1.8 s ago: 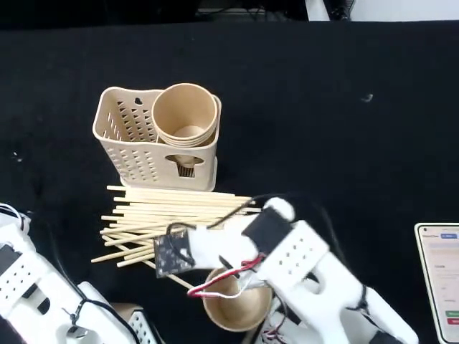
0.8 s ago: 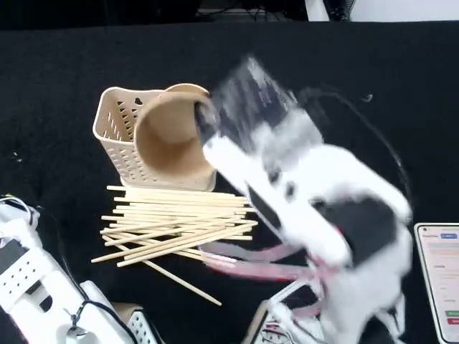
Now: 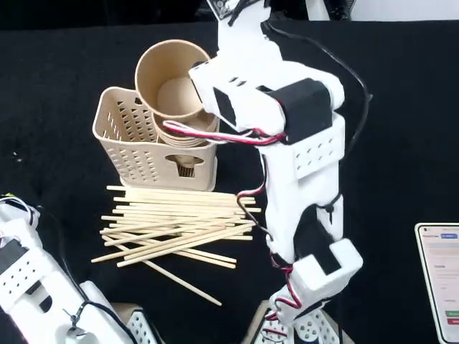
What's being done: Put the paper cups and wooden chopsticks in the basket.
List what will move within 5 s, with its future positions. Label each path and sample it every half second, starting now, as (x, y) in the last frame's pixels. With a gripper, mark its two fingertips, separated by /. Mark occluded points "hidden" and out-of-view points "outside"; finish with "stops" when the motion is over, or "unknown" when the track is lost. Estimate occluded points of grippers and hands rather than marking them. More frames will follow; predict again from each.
brown paper cup: (176, 85) (184, 115) stops
small bundle of wooden chopsticks: (176, 242) (176, 242) (176, 242) (176, 242) (176, 242) (158, 236) (148, 224) (128, 185) (108, 147) (109, 104) (114, 93)
wooden chopstick: (189, 243) (189, 243) (189, 243) (189, 243) (189, 243) (172, 239) (172, 238) (179, 243) (185, 249) (195, 261) (201, 268)
right gripper: (192, 77)/(202, 73) (191, 97)/(209, 89) (194, 118)/(224, 111) (174, 213)/(193, 189) (166, 253)/(179, 222) (166, 243)/(170, 232) (162, 234)/(166, 225) (154, 207)/(159, 200) (146, 181)/(153, 174) (122, 129)/(132, 121) (109, 101)/(129, 84)

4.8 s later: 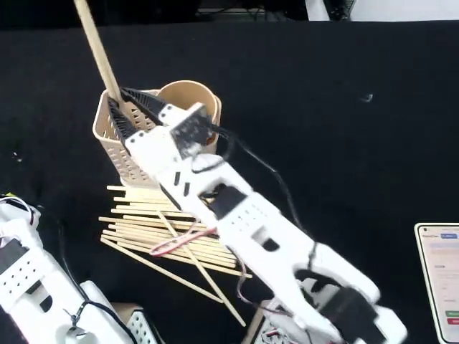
small bundle of wooden chopsticks: (110, 79) (121, 115) (136, 147) (149, 148) stops
wooden chopstick: (201, 268) (201, 268) (201, 268) (200, 267) (195, 263) (190, 258) (189, 262) (188, 266) (191, 266) (195, 256) (192, 254)
right gripper: (108, 97)/(120, 89) (116, 123)/(145, 99) (150, 211)/(178, 192) (183, 269)/(194, 246) (186, 265)/(193, 248) (189, 261)/(193, 251) (187, 265)/(190, 255) (184, 269)/(188, 260) (176, 265)/(181, 255) (178, 257)/(182, 248) (184, 258)/(187, 249)

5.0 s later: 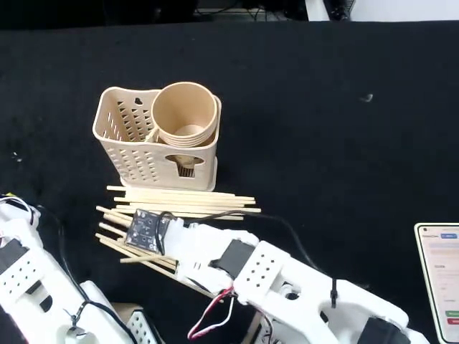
wooden chopstick: (192, 254) (193, 254) (194, 254) (194, 254) (194, 254) (194, 252) (194, 249) (197, 256) (193, 265) stops
right gripper: (184, 258)/(187, 249) (185, 259)/(190, 249) (190, 258)/(195, 247) (191, 256)/(197, 242) (188, 256)/(195, 240) (189, 256)/(196, 240) (185, 252)/(190, 238) (194, 257)/(198, 246) (190, 250)/(194, 241) (185, 243)/(188, 235) (180, 237)/(184, 229)

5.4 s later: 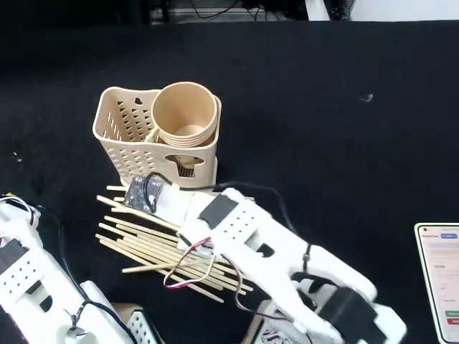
right gripper: (176, 232)/(180, 225) (166, 219)/(170, 211) (147, 206)/(151, 199) (157, 229)/(162, 218) (167, 251)/(174, 237) (176, 274)/(185, 255) (176, 267)/(184, 250) (176, 261)/(182, 245) (168, 248)/(177, 227) (163, 258)/(173, 235) (162, 262)/(170, 242)

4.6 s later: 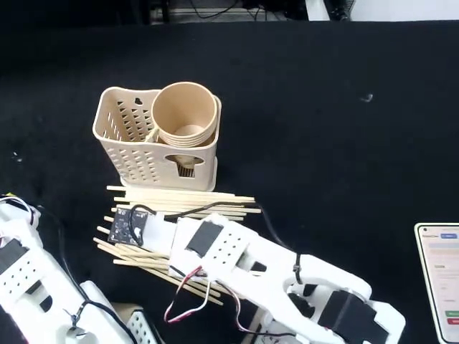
right gripper: (162, 261)/(172, 238) (162, 262)/(170, 243) (161, 264)/(167, 249) (161, 265)/(165, 254) (161, 252)/(165, 242) (162, 239)/(165, 230) (161, 223)/(165, 215) (165, 235)/(173, 220) (173, 265)/(182, 244) (181, 265)/(188, 248) (189, 258)/(194, 245)

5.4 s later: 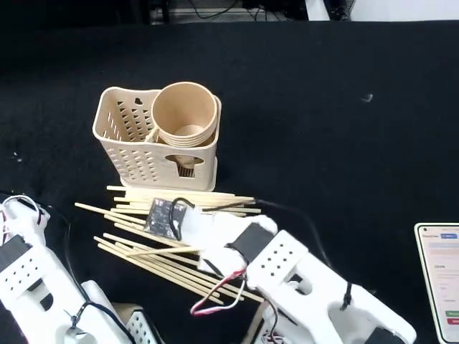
wooden chopstick: (197, 249) (147, 184) (123, 156) (90, 141) (86, 113) (83, 86) (92, 94) (103, 111) (108, 135) (110, 162) (111, 183)
left gripper: (26, 224)/(33, 219) (26, 224)/(33, 219) (26, 224)/(33, 219) (26, 224)/(33, 219) (26, 224)/(34, 219) (27, 224)/(34, 219) (28, 224)/(35, 219) (28, 224)/(36, 219) (32, 212)/(40, 208) (37, 192)/(47, 189) (42, 176)/(53, 173)
right gripper: (195, 252)/(199, 244) (162, 191)/(167, 183) (141, 166)/(146, 158) (105, 149)/(111, 139) (91, 118)/(98, 107) (77, 87)/(86, 76) (81, 88)/(93, 74) (89, 98)/(106, 81) (115, 134)/(134, 115) (151, 187)/(172, 167) (181, 229)/(202, 209)

